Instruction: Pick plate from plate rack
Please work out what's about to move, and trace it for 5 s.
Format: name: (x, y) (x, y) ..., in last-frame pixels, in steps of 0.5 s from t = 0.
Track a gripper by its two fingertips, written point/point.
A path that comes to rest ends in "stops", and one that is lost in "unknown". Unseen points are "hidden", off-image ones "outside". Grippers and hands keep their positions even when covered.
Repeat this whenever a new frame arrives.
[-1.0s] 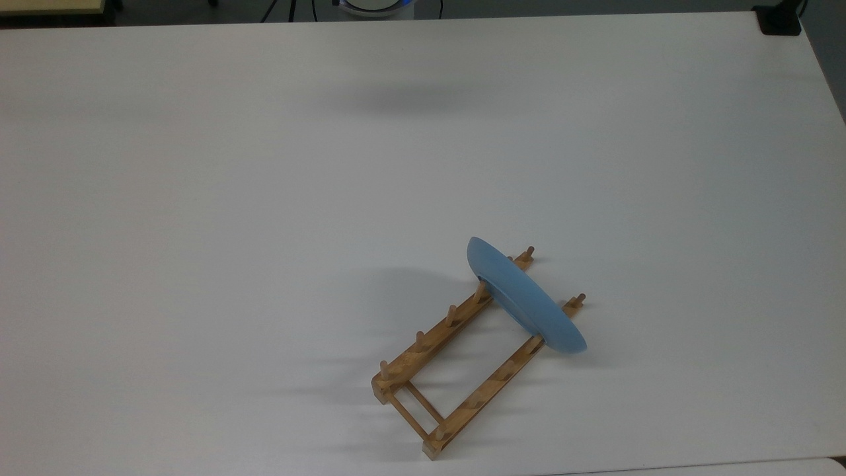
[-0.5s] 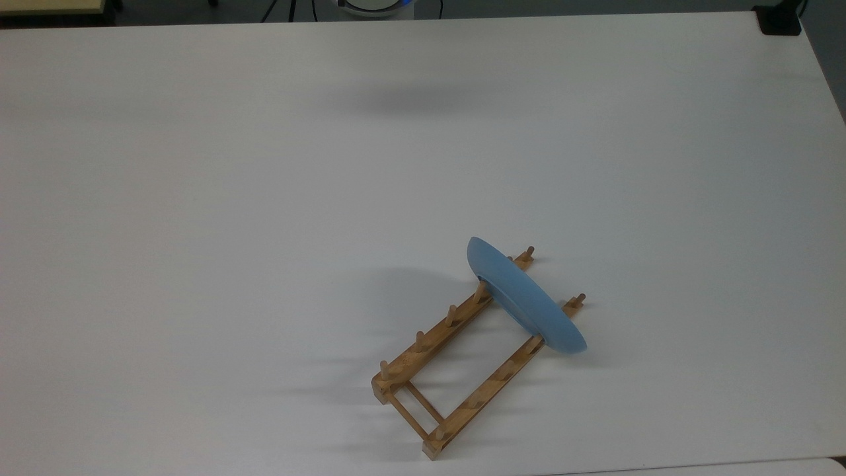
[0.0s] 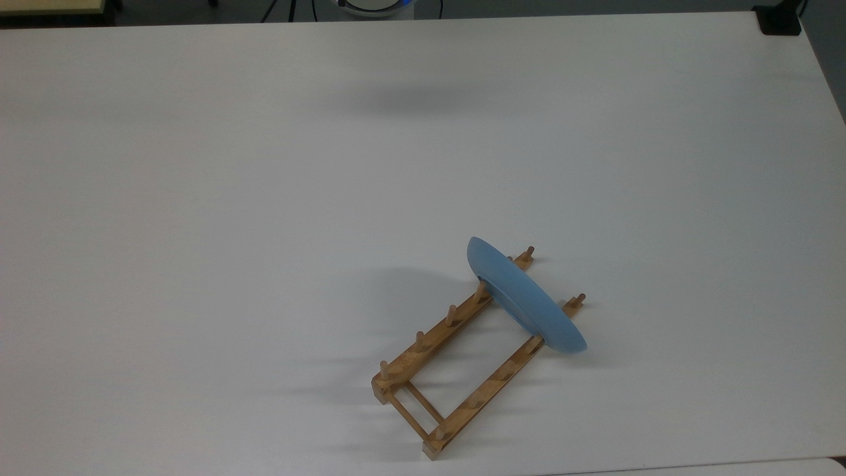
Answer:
blue plate: (526, 295) (526, 295) (526, 295) (526, 295) (526, 295) (526, 295) (527, 296) (534, 301) (533, 297) (486, 249) (389, 127)
gripper: outside/(340, 4) outside/(345, 3) (271, 8)/(347, 0) (271, 35)/(351, 24) (380, 153)/(459, 139) (441, 230)/(512, 223) (458, 265)/(499, 263) (473, 267)/(490, 266) (478, 262)/(483, 262) (427, 202)/(433, 202) (325, 92)/(331, 91)

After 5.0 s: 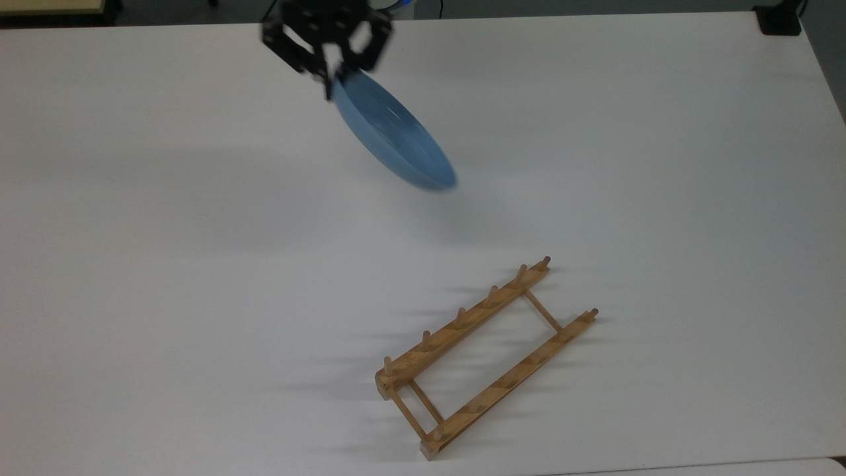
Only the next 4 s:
blue plate: (394, 131) (323, 90) (291, 112) (299, 143) (299, 151) stops
gripper: (330, 97)/(336, 96) (247, 69)/(252, 67) (230, 115)/(234, 113) (242, 149)/(246, 147) (225, 154)/(254, 144) (183, 115)/(241, 107) (224, 27)/(289, 30) outside outside/(331, 5)

